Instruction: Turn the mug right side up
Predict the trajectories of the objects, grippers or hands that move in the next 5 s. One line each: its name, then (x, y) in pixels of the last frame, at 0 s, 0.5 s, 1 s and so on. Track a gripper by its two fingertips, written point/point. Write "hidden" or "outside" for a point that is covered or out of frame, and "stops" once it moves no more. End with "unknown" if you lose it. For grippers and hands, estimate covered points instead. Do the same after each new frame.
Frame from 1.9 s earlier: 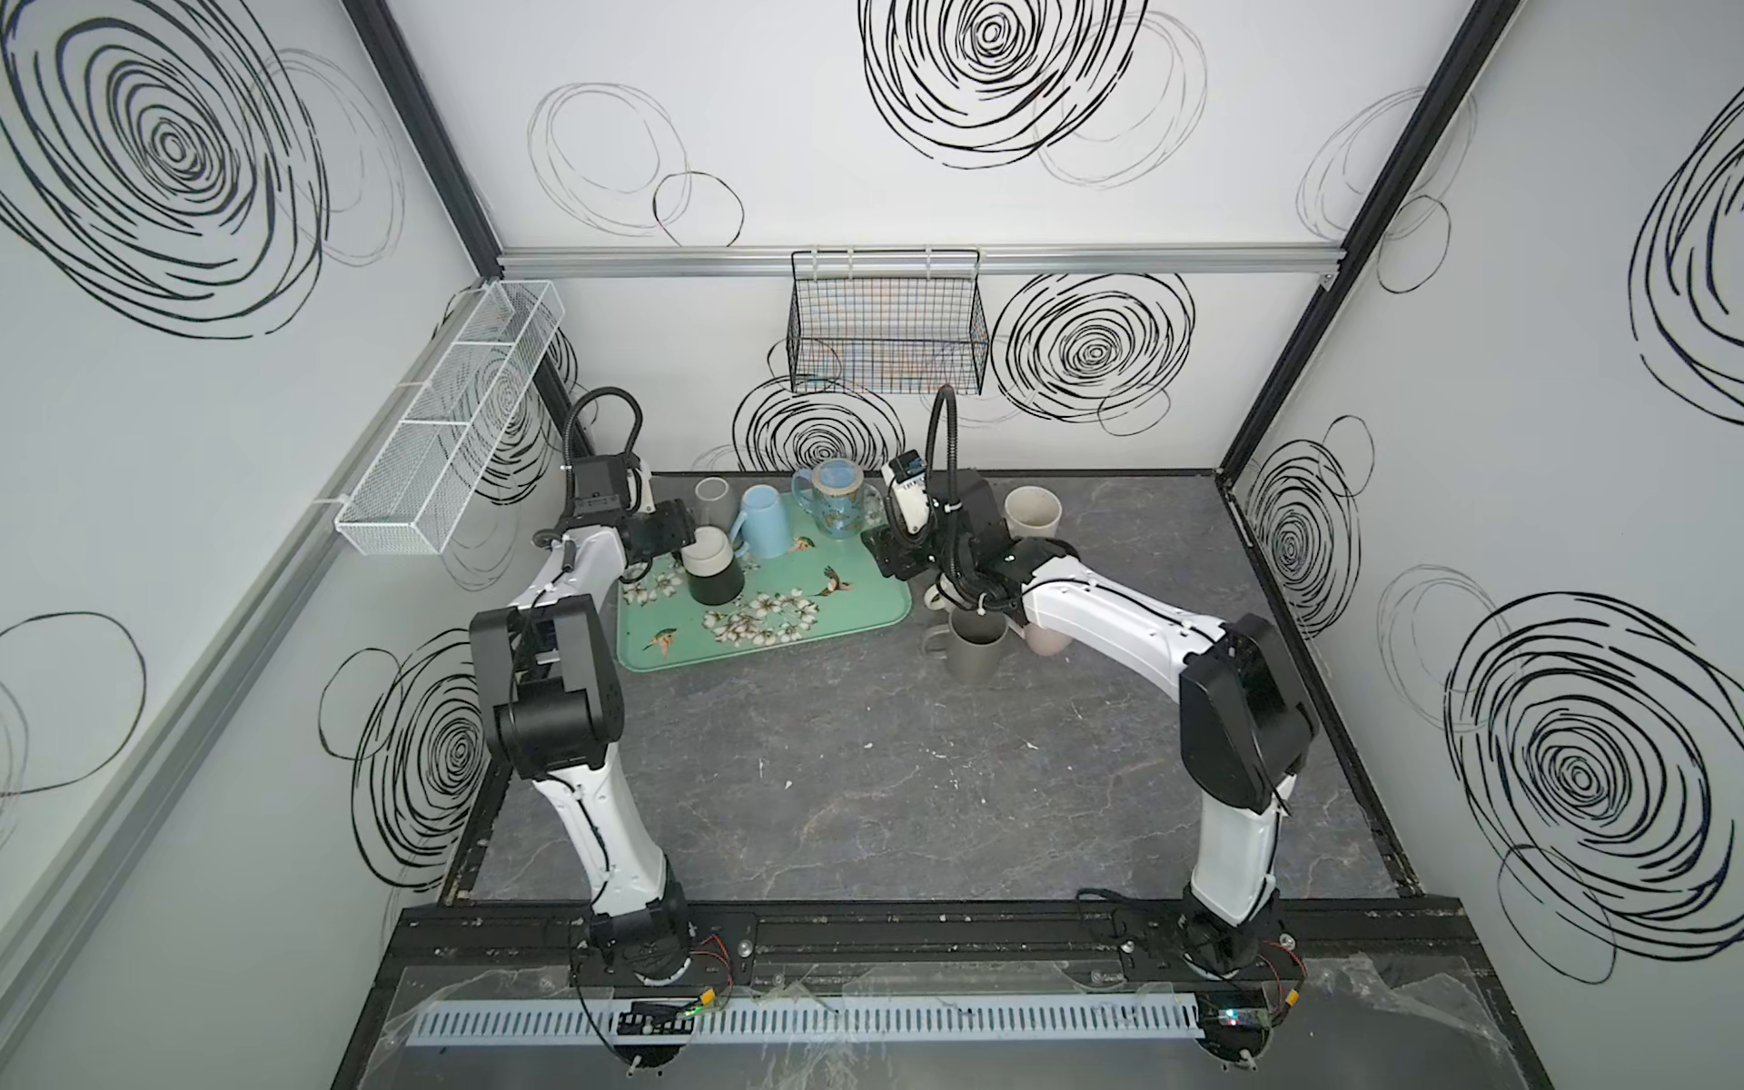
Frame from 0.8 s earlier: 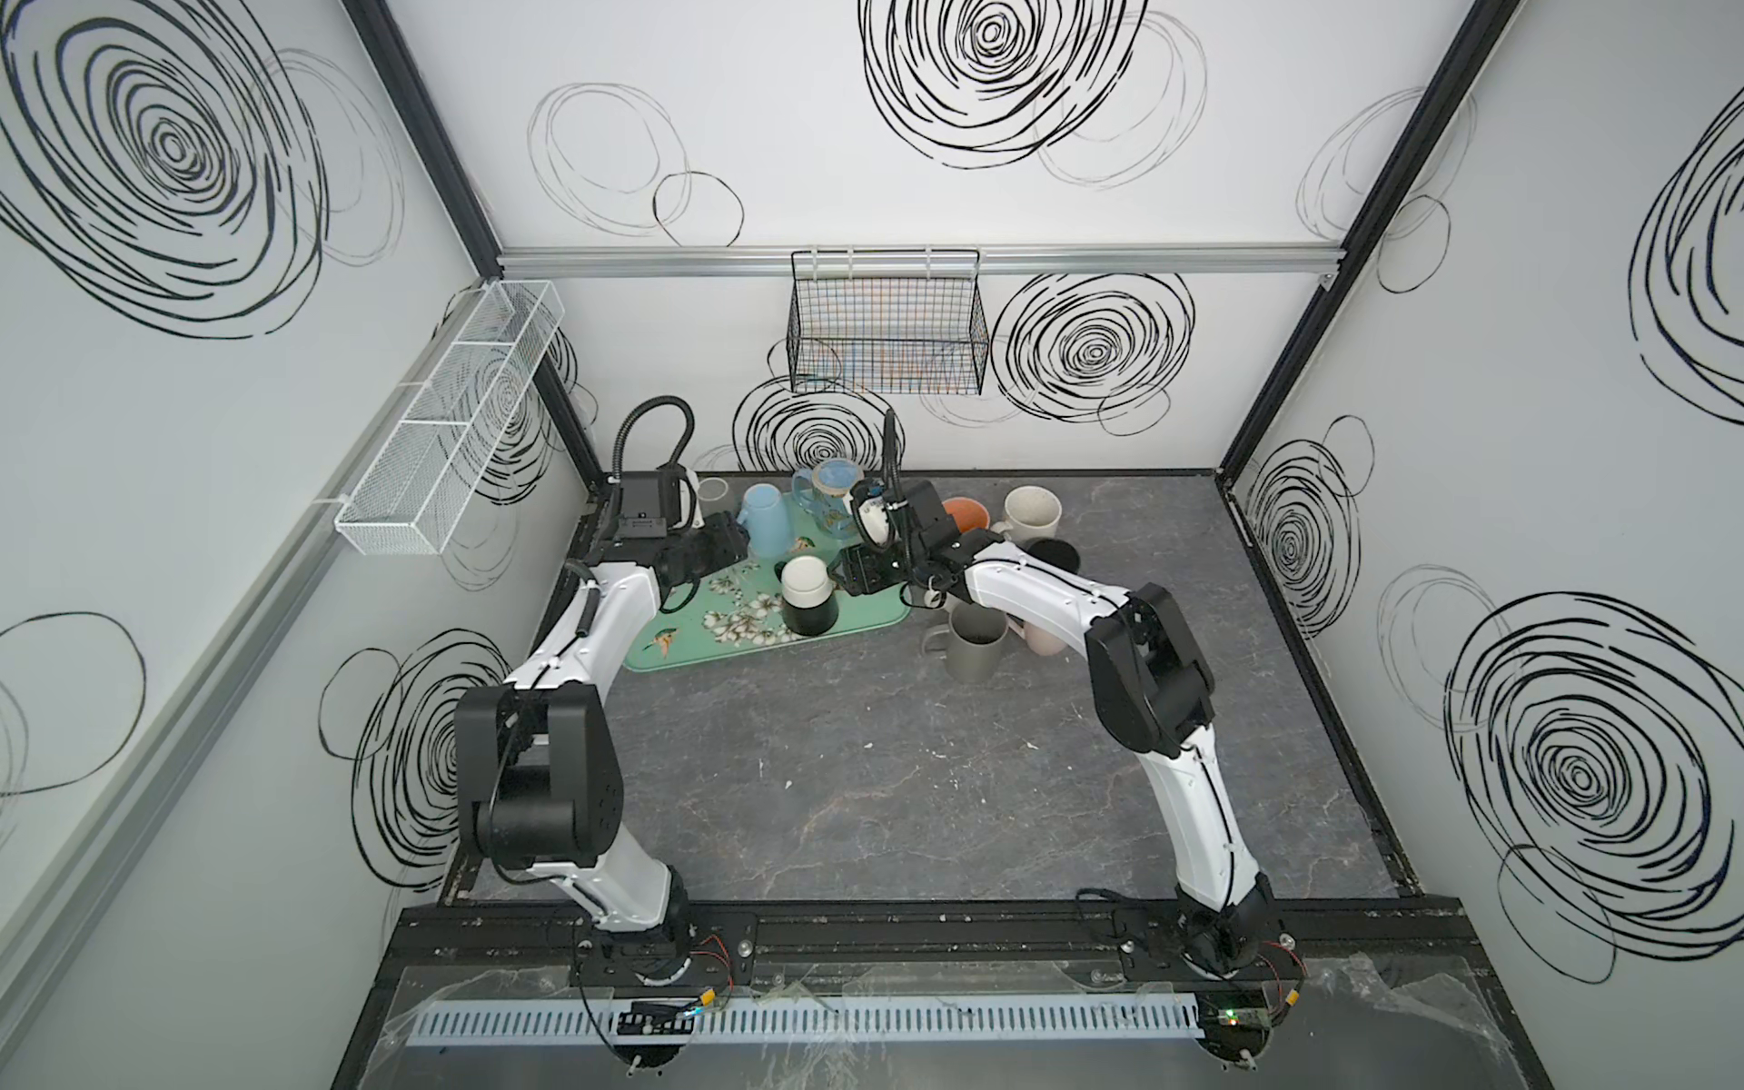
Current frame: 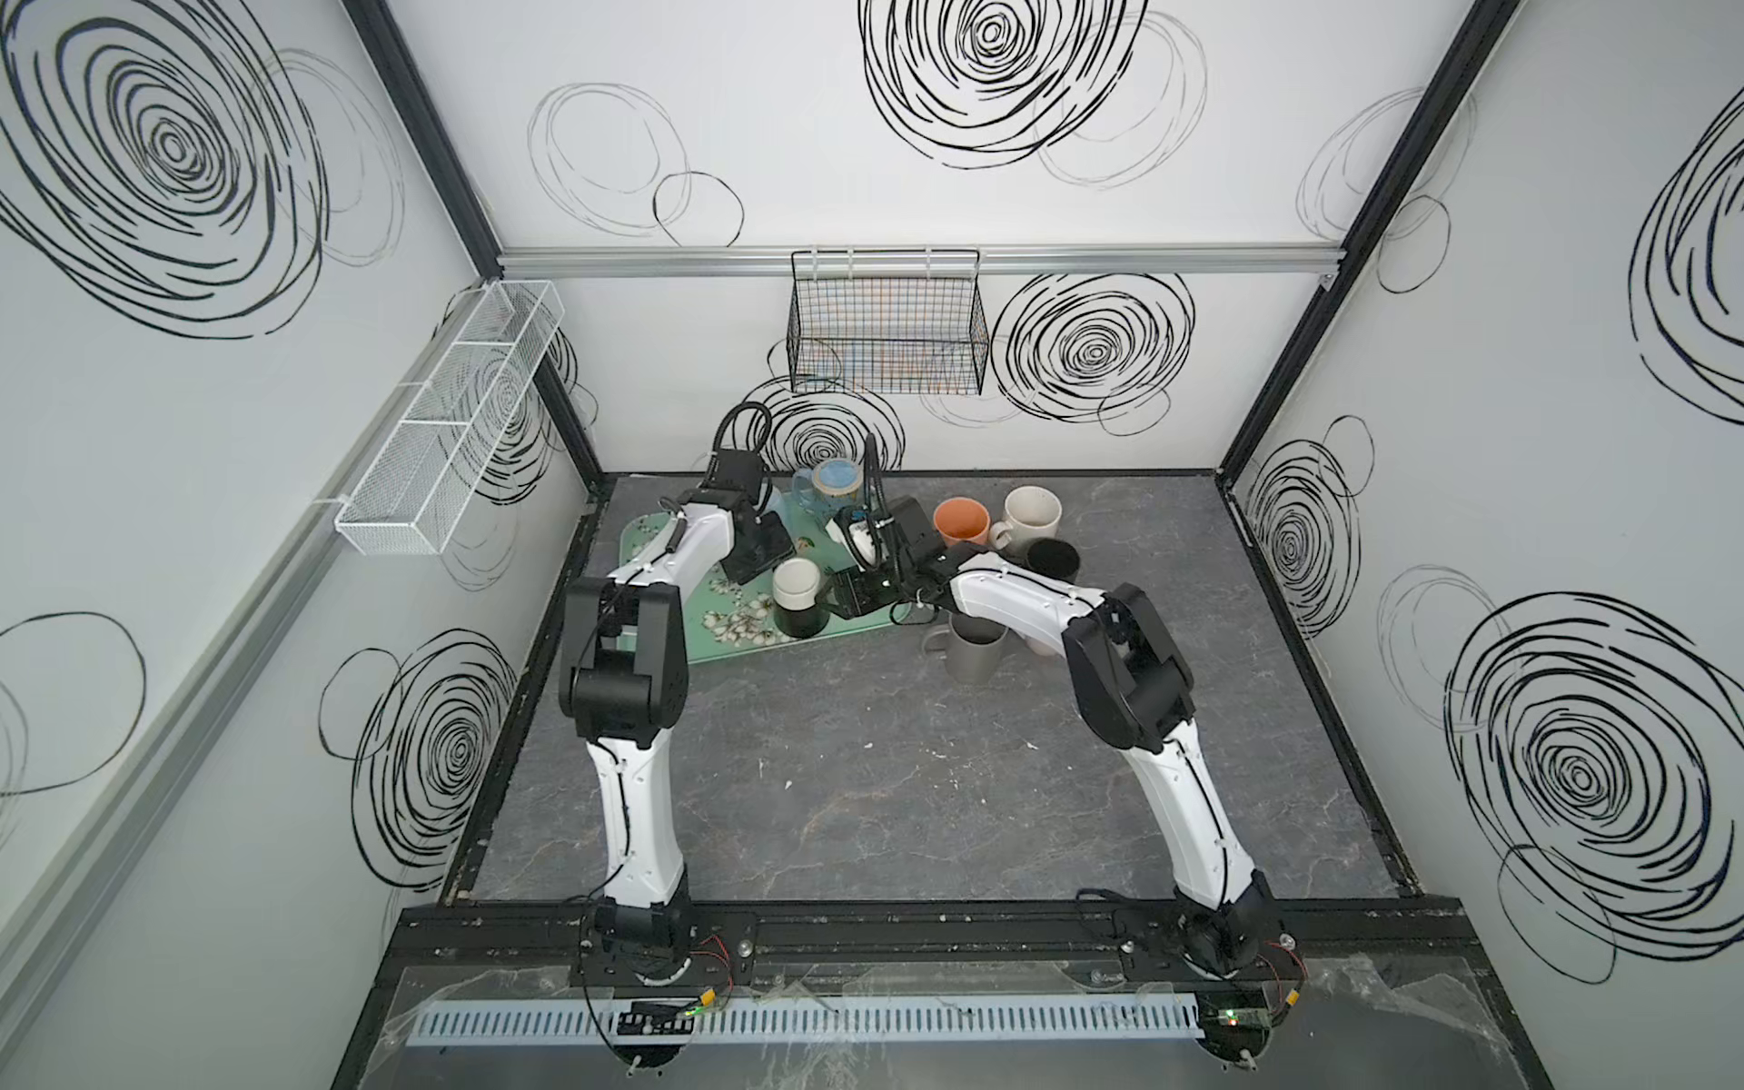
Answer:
robot's left gripper: (763, 570)/(789, 555) (753, 577)/(780, 561) (749, 577)/(778, 556) (773, 576)/(801, 556) (792, 567)/(798, 562) (799, 564)/(805, 560) (810, 559)/(817, 558) (827, 550)/(833, 549) (826, 544)/(831, 544) (838, 546)/(842, 547) (851, 542)/(855, 544)
robot's right gripper: (817, 604)/(838, 595) (818, 610)/(839, 600) (817, 608)/(838, 599) (820, 608)/(841, 597) (826, 612)/(847, 601) (856, 594)/(880, 584) (881, 557)/(905, 551) (885, 549)/(904, 544) (871, 553)/(882, 533) (851, 553)/(860, 530) (846, 549)/(848, 543)

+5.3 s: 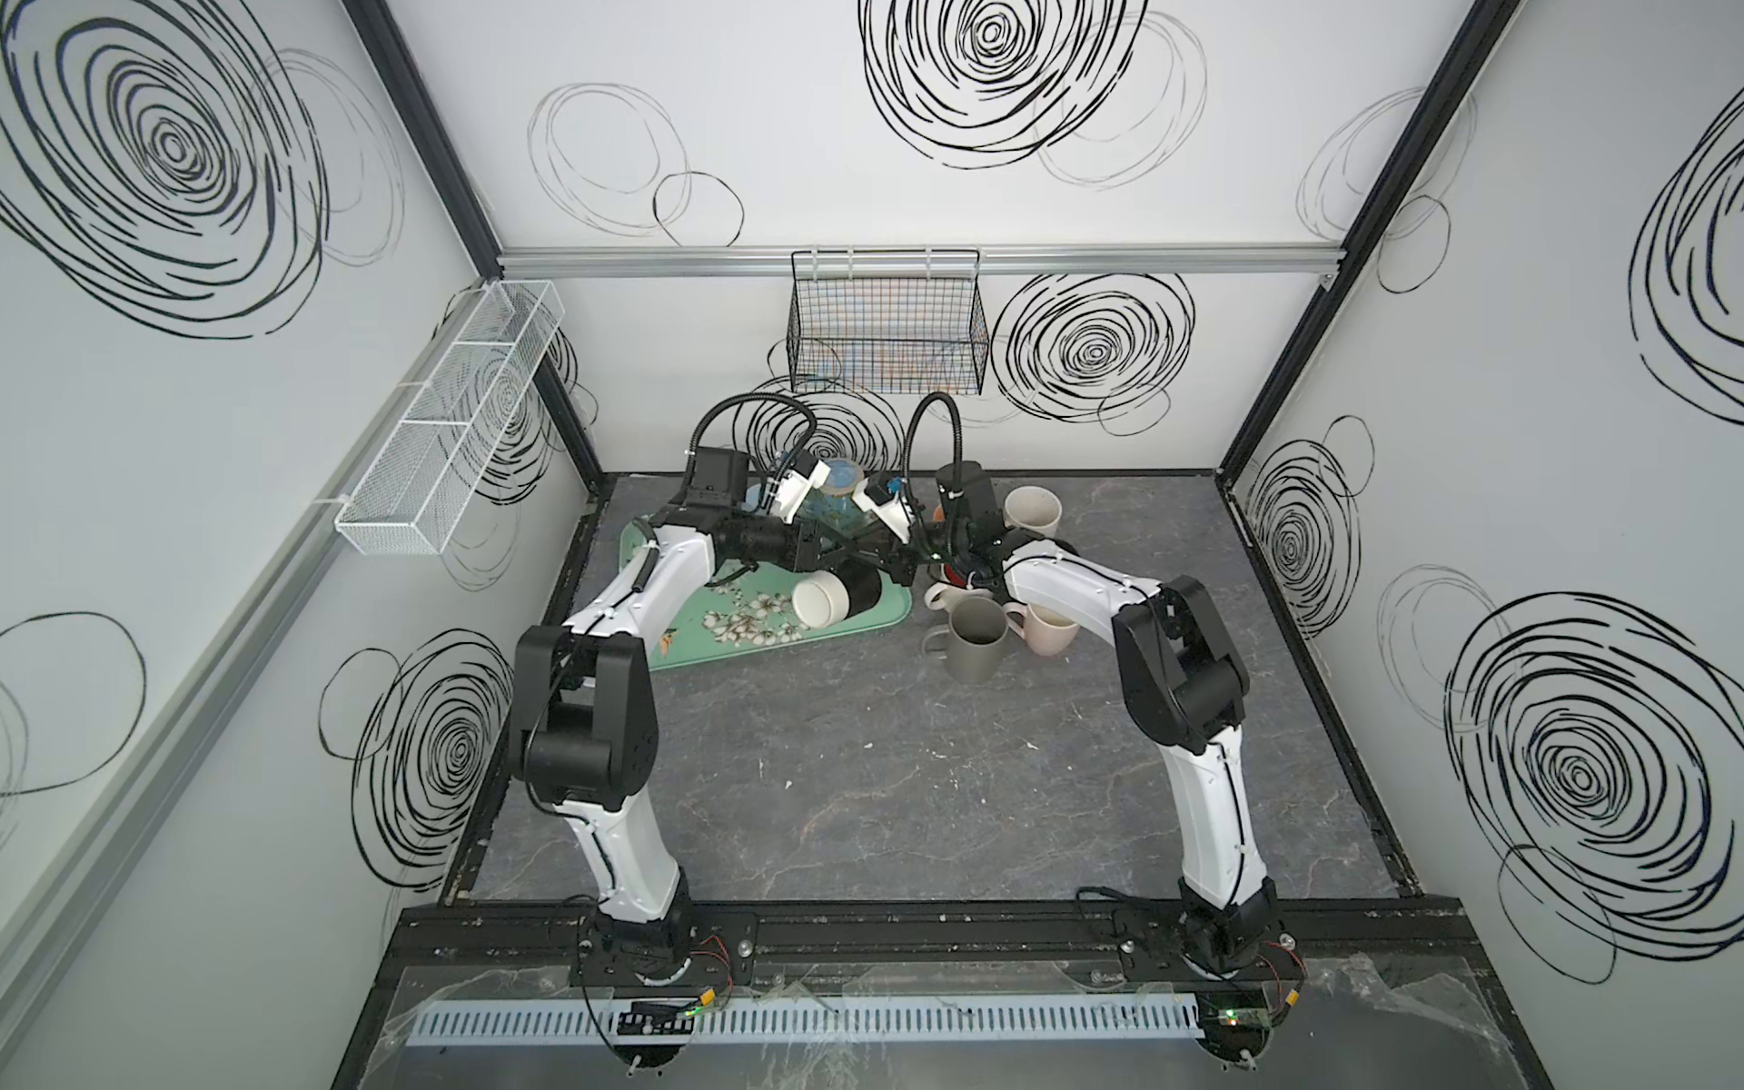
black and white mug: (837, 591) (853, 613) (846, 611) (843, 614) (854, 617) (868, 620) (872, 620) (898, 636) (973, 681) (1042, 714) (1090, 703)
robot's left gripper: (845, 544)/(855, 547) (836, 541)/(862, 557) (833, 558)/(858, 571) (852, 573)/(857, 576) (857, 569)/(861, 573) (880, 572)/(883, 577) (882, 569)/(885, 574) (886, 567)/(901, 591) (889, 601)/(906, 626) (875, 595)/(893, 615) (862, 587)/(881, 606)
robot's right gripper: (846, 550)/(847, 545) (852, 571)/(855, 568) (853, 564)/(855, 560) (859, 575)/(862, 570) (897, 547)/(902, 526) (892, 574)/(893, 552) (883, 578)/(883, 572) (905, 589)/(906, 585) (961, 643)/(963, 638) (1010, 708)/(1011, 700) (1045, 702)/(1044, 695)

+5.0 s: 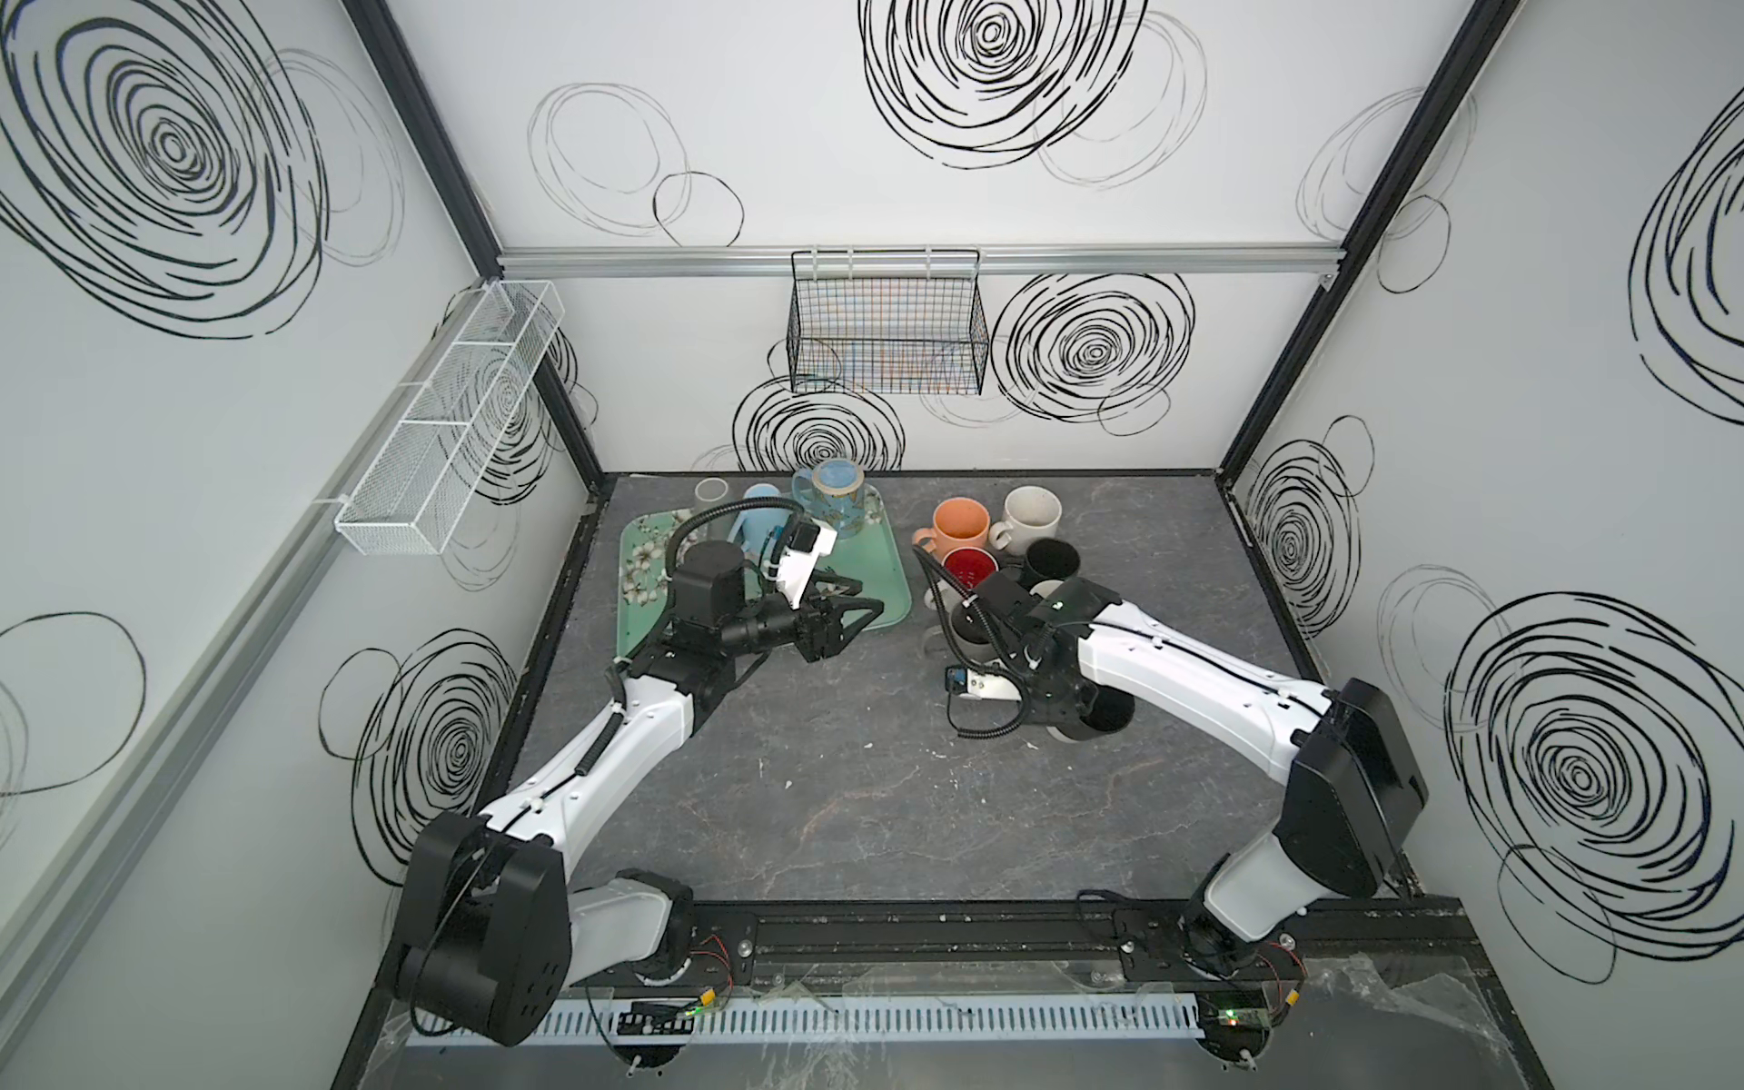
black and white mug: (1090, 703) (1082, 686) (1073, 677) stops
robot's left gripper: (862, 587)/(881, 606) (860, 583)/(878, 601) (862, 584)/(879, 600) (862, 585)/(879, 601) (847, 579)/(866, 593) (838, 601)/(855, 602) (739, 507)/(774, 504) (735, 518)/(774, 525) (754, 519)/(777, 528) (770, 534)/(781, 538) (773, 551)/(779, 553)
robot's right gripper: (1045, 702)/(1044, 695) (1040, 687)/(1039, 681) (1028, 668)/(1027, 662) (1018, 673)/(1013, 640) (1012, 646)/(1011, 611) (966, 621)/(989, 577) (901, 537)/(938, 519) (850, 563)/(884, 548) (838, 575)/(869, 560) (830, 579)/(860, 566) (836, 594)/(868, 583)

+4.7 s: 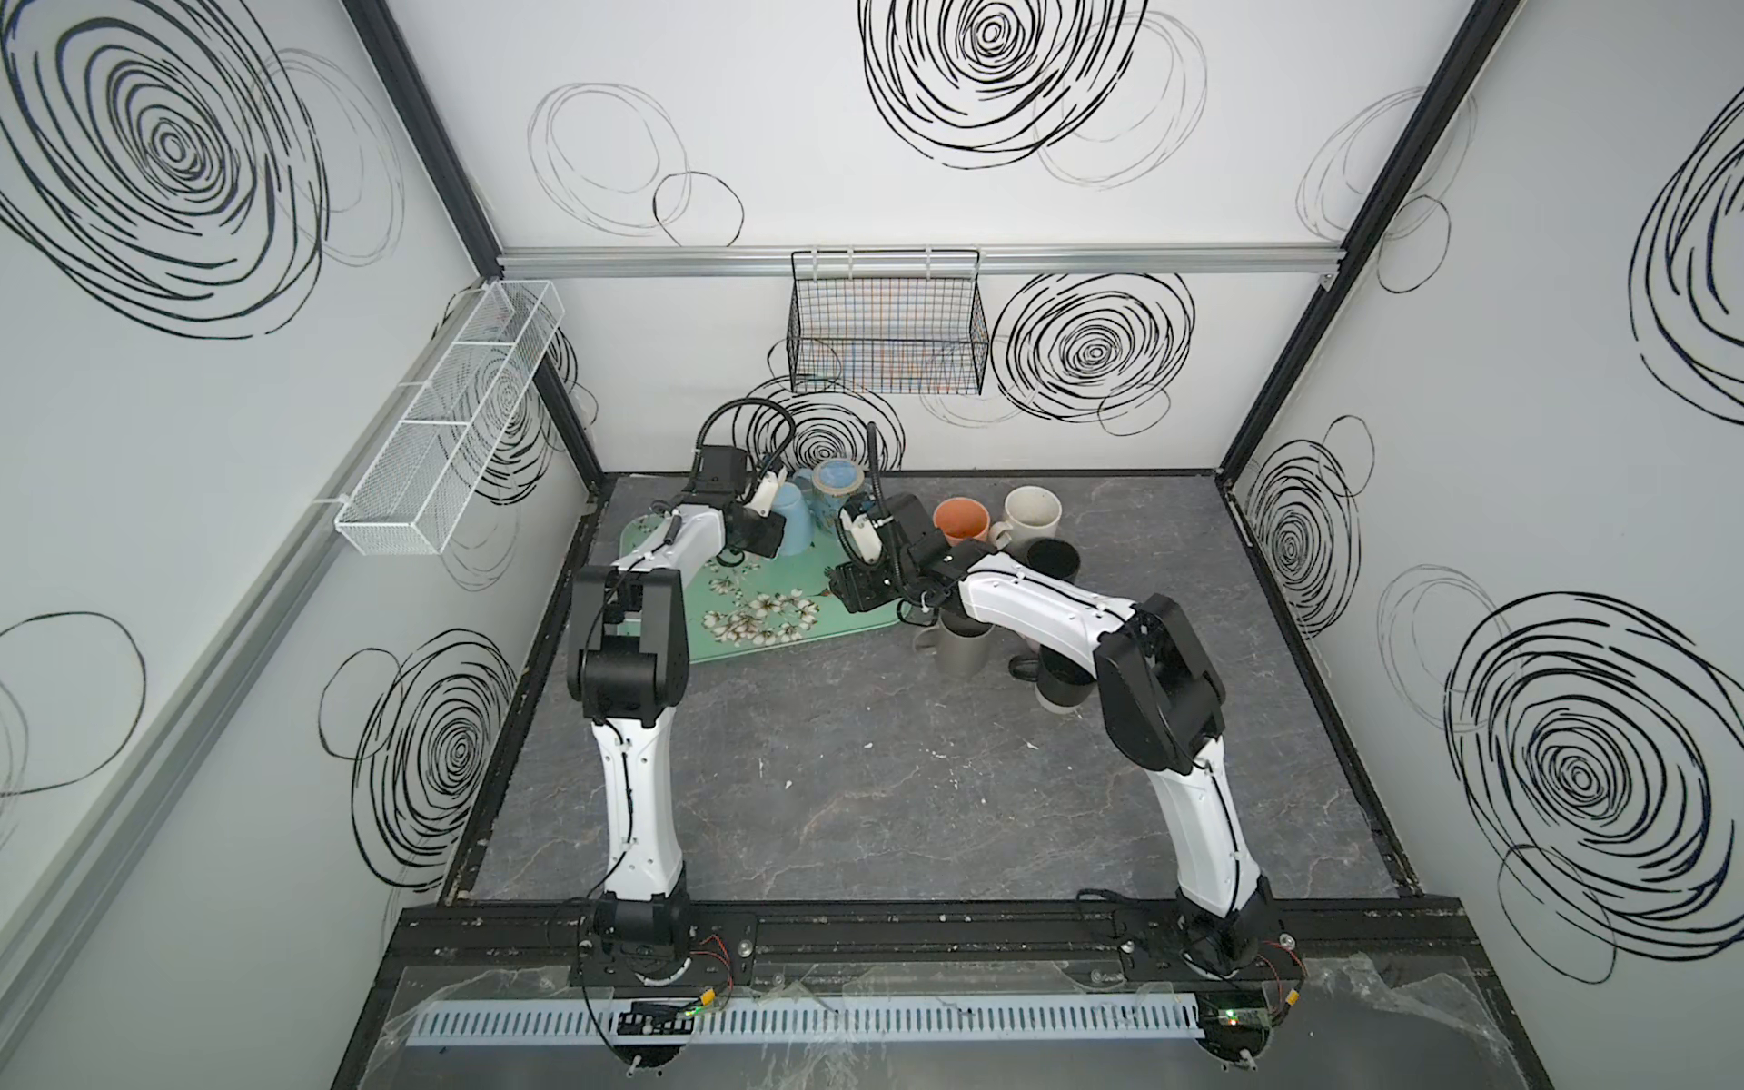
light blue mug: (785, 520) (788, 545) (769, 485) (757, 408) (781, 407) (798, 408) (874, 415) (1055, 422) (1071, 454) (1087, 486) (1104, 518)
robot's left gripper: (774, 534)/(779, 536) (775, 564)/(781, 564) (766, 512)/(770, 511) (767, 449)/(769, 448) (794, 452)/(795, 452) (804, 455)/(805, 455) (823, 468)/(825, 469) (838, 484)/(840, 488) (835, 510)/(842, 511) (857, 535)/(872, 536) (865, 542)/(880, 543)
robot's right gripper: (831, 589)/(862, 577) (842, 578)/(874, 570) (857, 535)/(882, 537) (836, 504)/(852, 503) (830, 473)/(838, 464) (821, 456)/(822, 453) (883, 457)/(884, 454) (1071, 457)/(1076, 453) (1127, 522)/(1131, 518) (1133, 517)/(1136, 513) (1125, 532)/(1128, 528)

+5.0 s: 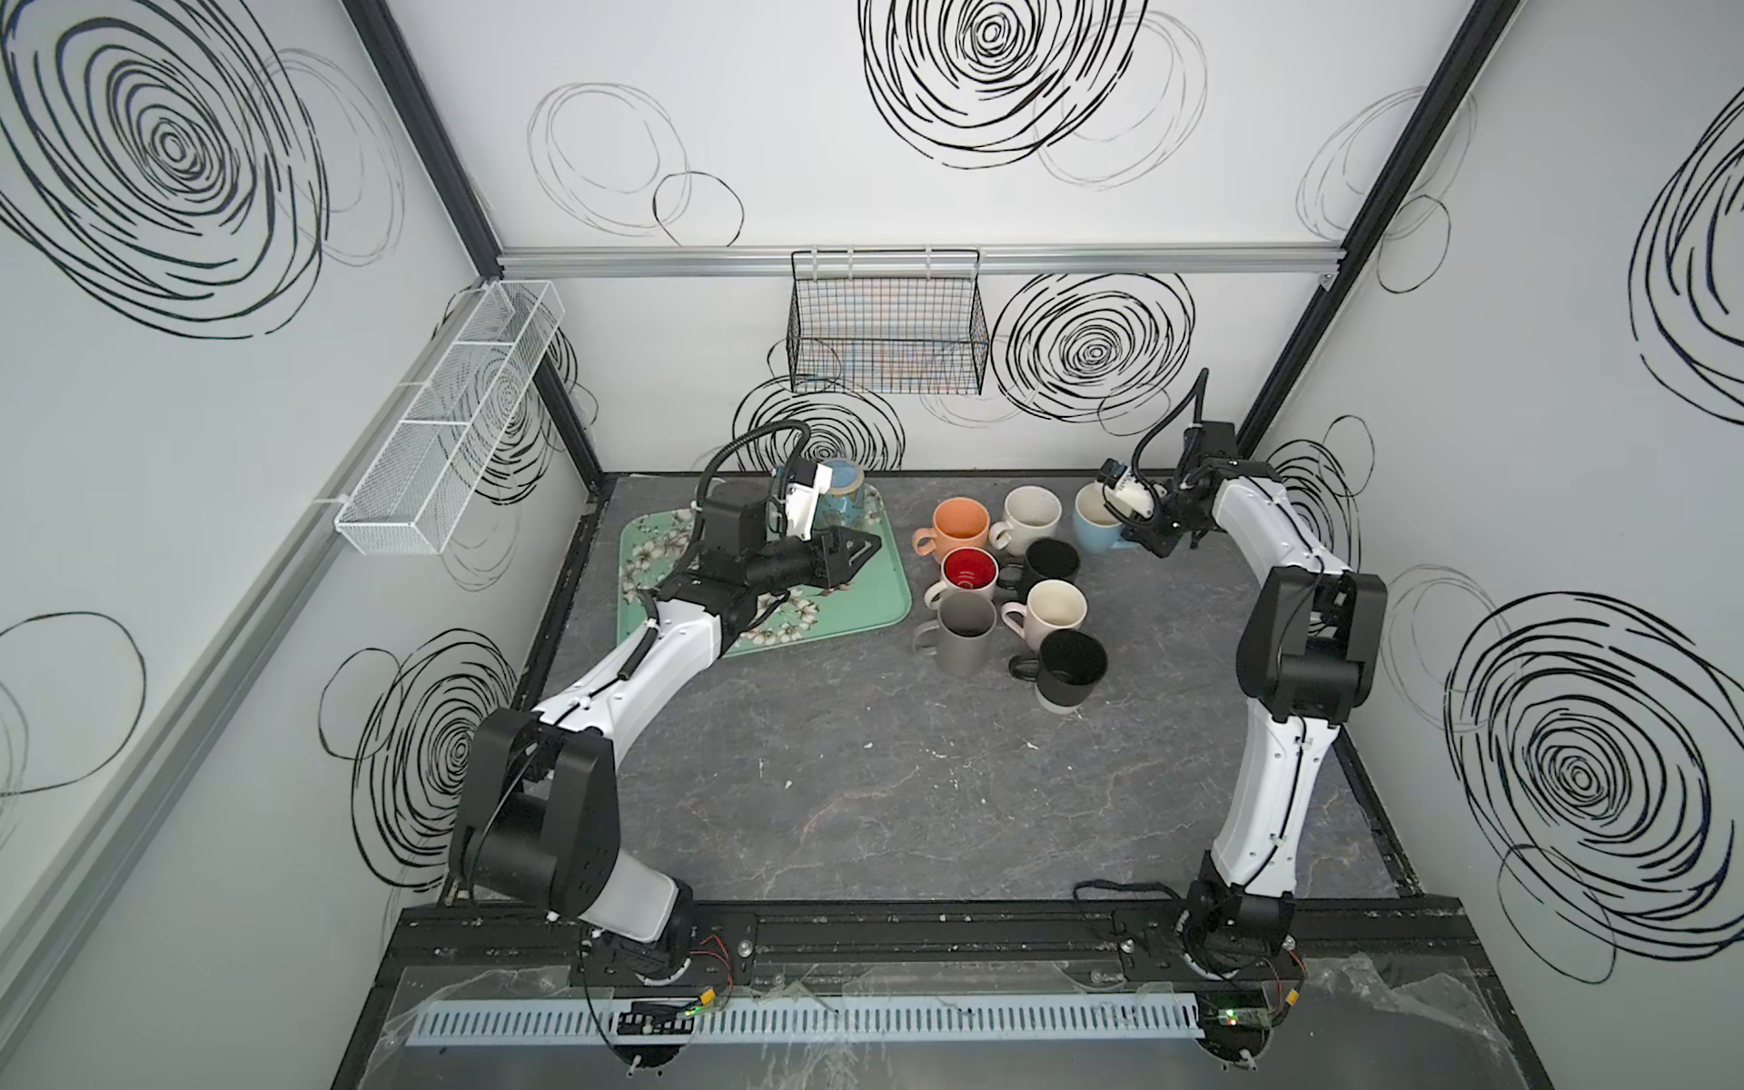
grey mug with cream interior: (714, 507) (714, 507) (714, 507) (714, 507) (714, 507) (714, 507) (714, 507) (717, 507) (719, 507) (744, 553) (780, 534)
robot's left gripper: (865, 542)/(880, 543) (869, 543)/(883, 543) (871, 543)/(885, 544) (871, 550)/(886, 550) (820, 534)/(845, 533) (651, 513)/(698, 498) (698, 540)/(737, 537) (699, 523)/(729, 523) (713, 529)/(719, 529) (735, 572)/(742, 572) (771, 576)/(778, 575)
robot's right gripper: (1125, 532)/(1128, 528) (1110, 544)/(1117, 533) (1116, 543)/(1127, 525) (1124, 534)/(1137, 515) (1120, 519)/(1138, 495) (1068, 514)/(1099, 484) (901, 534)/(930, 511) (839, 595)/(865, 578) (833, 594)/(859, 576) (842, 601)/(869, 584) (877, 574)/(903, 570)

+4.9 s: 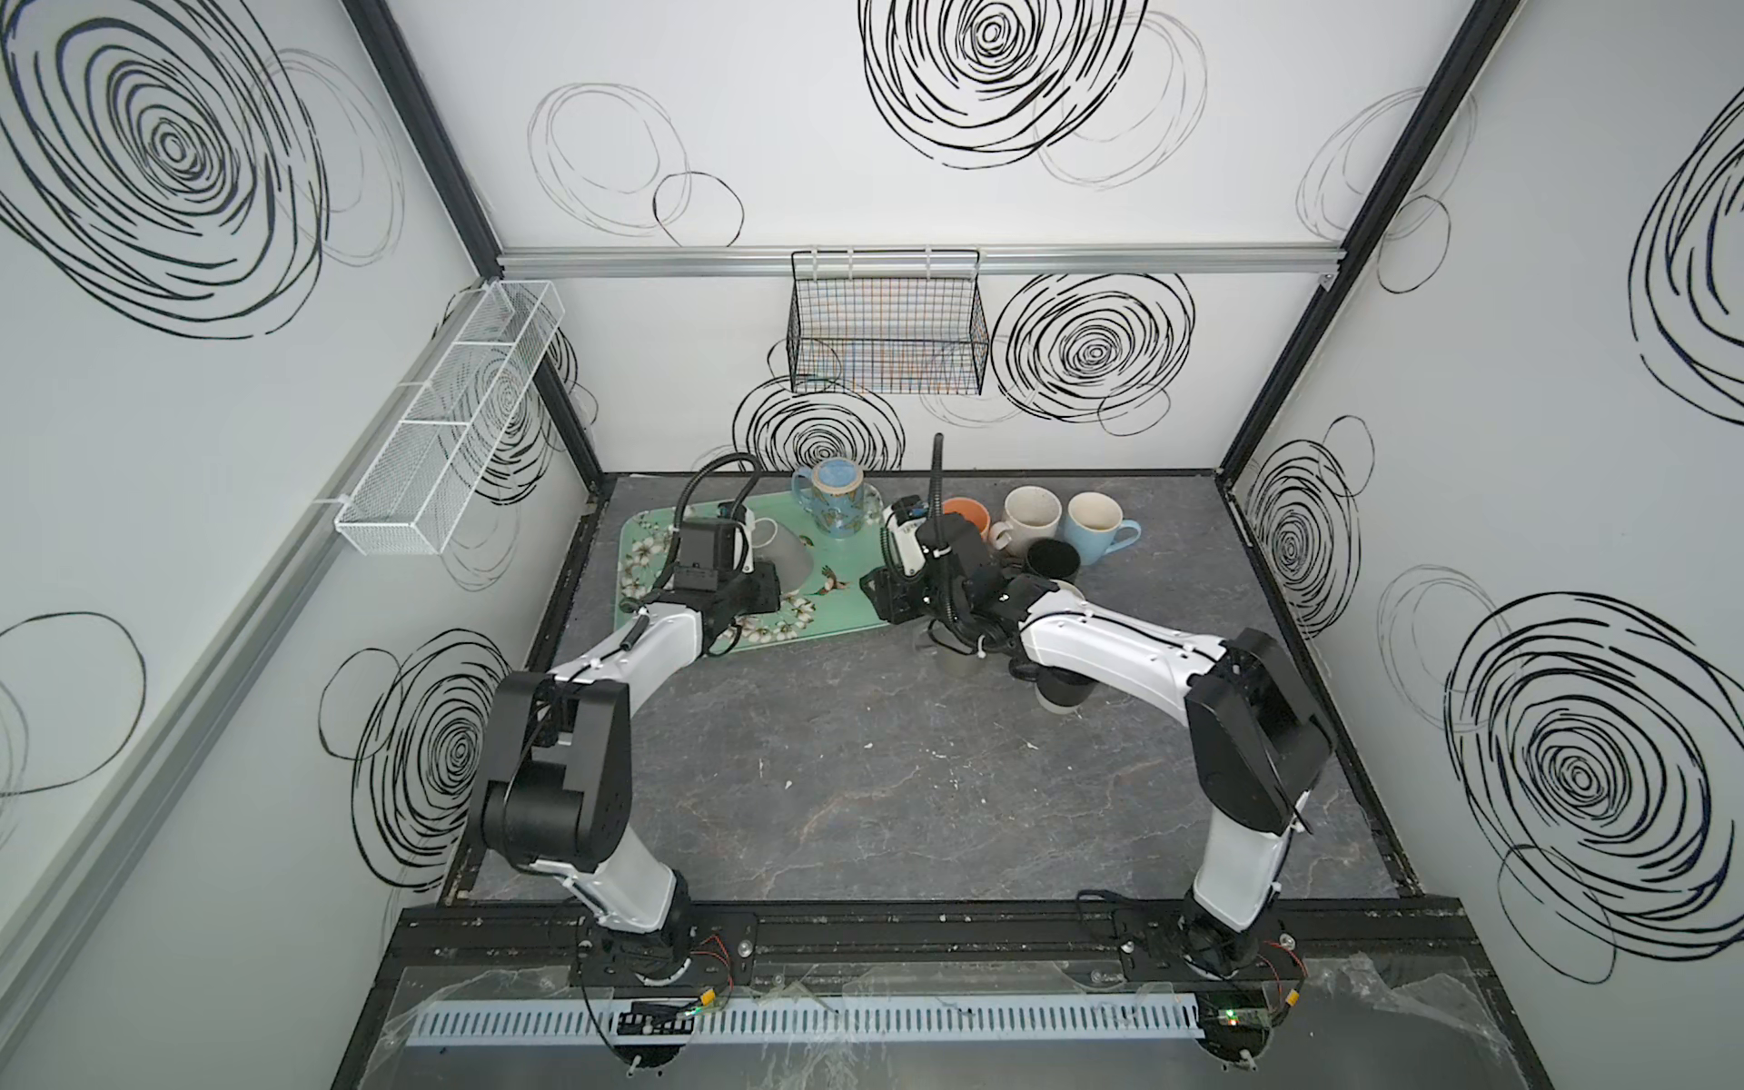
grey mug with cream interior: (782, 553) (773, 456) (789, 401) (858, 405) (886, 412) (901, 417) (1025, 401) (1130, 450) (1152, 513) (1136, 545) (1115, 570)
robot's left gripper: (767, 579)/(774, 579) (770, 494)/(776, 493) (781, 437)/(783, 439) (876, 458)/(876, 462) (883, 459)/(884, 462) (896, 468)/(900, 480) (888, 473)/(893, 488) (889, 495)/(903, 502) (881, 515)/(899, 521) stops
robot's right gripper: (864, 584)/(892, 576) (884, 542)/(904, 535) (880, 509)/(893, 490) (880, 485)/(884, 465) (886, 476)/(887, 472) (916, 481)/(917, 475) (1036, 450)/(1038, 444) (1151, 493)/(1157, 488) (1182, 554)/(1187, 549) (1162, 593)/(1166, 589) (1145, 600)/(1148, 596)

